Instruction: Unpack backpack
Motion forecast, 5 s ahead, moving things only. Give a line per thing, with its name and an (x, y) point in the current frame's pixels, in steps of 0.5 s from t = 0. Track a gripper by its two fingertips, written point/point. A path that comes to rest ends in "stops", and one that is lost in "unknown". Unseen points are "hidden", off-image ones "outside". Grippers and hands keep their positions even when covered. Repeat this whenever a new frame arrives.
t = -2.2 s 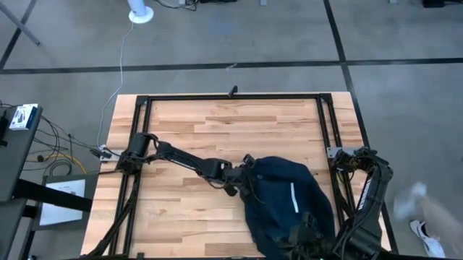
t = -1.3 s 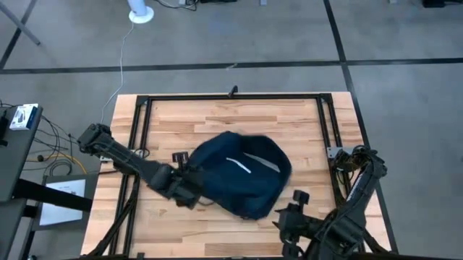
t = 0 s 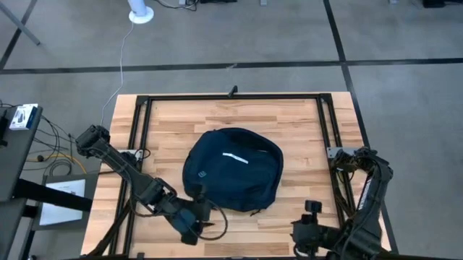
left gripper: (204, 189)/(216, 205) (211, 194)/(224, 210) (228, 192)/(237, 212) (253, 196)/(258, 214) (254, 194)/(259, 210) (250, 191)/(258, 208) (252, 189)/(262, 205) (254, 188)/(264, 202) (254, 189)/(262, 199) (254, 191)/(258, 196) (254, 191)/(257, 194)
right gripper: (291, 222)/(290, 235) (279, 209)/(277, 222) (285, 196)/(286, 206) (277, 195)/(280, 206) (271, 195)/(274, 205) (267, 194)/(269, 202) (266, 194)/(267, 199) stops

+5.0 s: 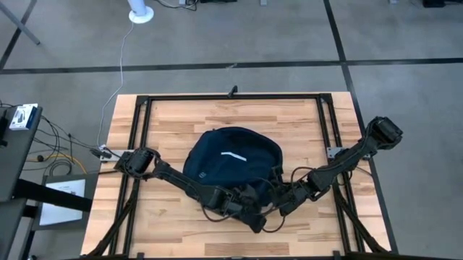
navy blue backpack: (233, 168) (233, 168) (239, 170) (247, 171) stops
translucent plastic bag: hidden (246, 168) (250, 170) (255, 171) stops
left gripper: (254, 191)/(257, 194) (245, 188)/(247, 191) (230, 192)/(233, 195) (205, 191)/(210, 197) (224, 192)/(230, 203) (243, 194)/(250, 210) (260, 191)/(264, 207) (260, 191)/(262, 200) (258, 190)/(259, 194) (250, 187)/(252, 190) (229, 186)/(231, 189)
right gripper: (265, 192)/(266, 196) (266, 193)/(268, 196) (282, 189)/(283, 193) (291, 190)/(292, 194) stops

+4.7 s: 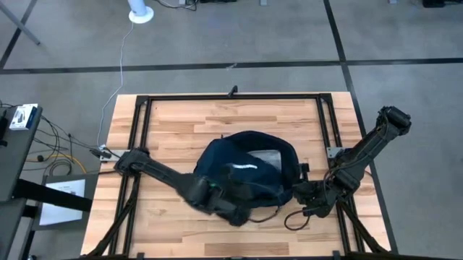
left gripper: (247, 186)/(250, 188) (216, 186)/(218, 189) (206, 176)/(207, 179) (195, 166)/(196, 170) (188, 158)/(189, 164) (193, 152)/(193, 165) (194, 146)/(197, 157) (195, 146)/(198, 156) (197, 148)/(198, 160) (193, 169)/(194, 181) (195, 176)/(198, 189)
right gripper: (289, 188)/(289, 191) (289, 188)/(289, 191) (287, 185)/(288, 189) (286, 183)/(286, 186) (284, 179)/(284, 185) (272, 169)/(273, 181) (242, 176)/(247, 188) (227, 181)/(232, 190) (226, 177)/(228, 181) (229, 164)/(233, 167) (208, 136)/(211, 138)

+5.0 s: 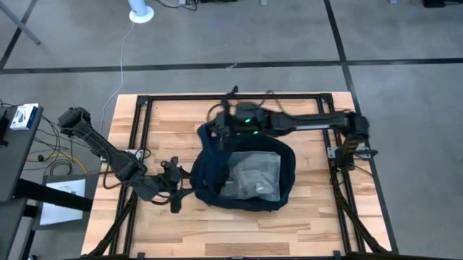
black charger with coiled cable: (221, 177) (221, 177) (221, 177) (221, 177) (221, 177) (221, 177) (221, 177) (221, 177) (221, 174) (222, 170) (229, 157)
left gripper: (195, 176)/(198, 189) (198, 181)/(200, 194) (199, 185)/(201, 198) (211, 179)/(211, 192) (208, 161)/(222, 185) (202, 153)/(221, 183) (201, 168)/(212, 188) (202, 195)/(206, 207) (204, 198)/(206, 207) (204, 182)/(208, 188) (211, 148)/(214, 159)
right gripper: (208, 136)/(211, 138) (191, 137)/(194, 139) (200, 137)/(204, 138) (213, 135)/(217, 137) (211, 140)/(219, 142) (224, 144)/(233, 148) (247, 142)/(257, 147) (260, 140)/(271, 145) (260, 141)/(272, 146) (258, 143)/(271, 149) (264, 156)/(273, 167)

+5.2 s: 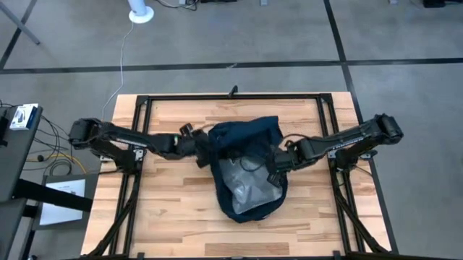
black charger with coiled cable: (231, 155) (229, 154) (229, 154) (230, 155) (230, 155) (231, 155) (231, 154) (233, 154) (239, 153) (274, 107) (298, 116)
left gripper: (216, 135)/(218, 148) (202, 145)/(205, 155) (198, 158)/(200, 168) (194, 171)/(196, 182) (190, 184)/(191, 196) (190, 181)/(193, 192) (191, 177)/(194, 188) (192, 174)/(195, 185) stops
right gripper: (265, 162)/(273, 175) (272, 162)/(278, 175) (256, 160)/(263, 172) (241, 158)/(248, 169) (225, 156)/(233, 165) (227, 155)/(233, 163) (229, 154)/(234, 161) (232, 153)/(236, 159) (241, 151)/(245, 157) (273, 108)/(277, 116) (295, 113)/(300, 119)

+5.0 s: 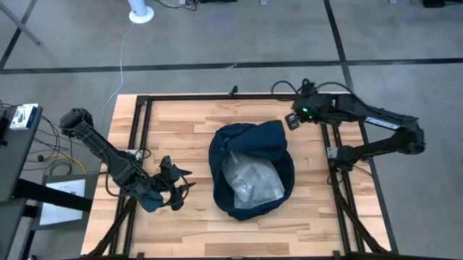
navy blue backpack: (251, 170) (251, 170) (251, 170) (251, 170) (251, 169) (251, 169) (247, 168) (231, 163) stops
translucent plastic bag: (252, 180) (252, 180) (252, 180) (252, 180) (252, 180) (252, 180) (248, 179) (229, 173) (242, 181) (251, 186) (254, 190)
right gripper: (295, 113)/(300, 119) (292, 114)/(297, 119) (287, 118)/(297, 125) (287, 115)/(297, 123) (274, 133)/(283, 140) (262, 150)/(269, 156) (250, 162)/(255, 167) (237, 152)/(241, 155) (247, 149)/(250, 151) (255, 149)/(259, 152) (260, 154)/(265, 159)

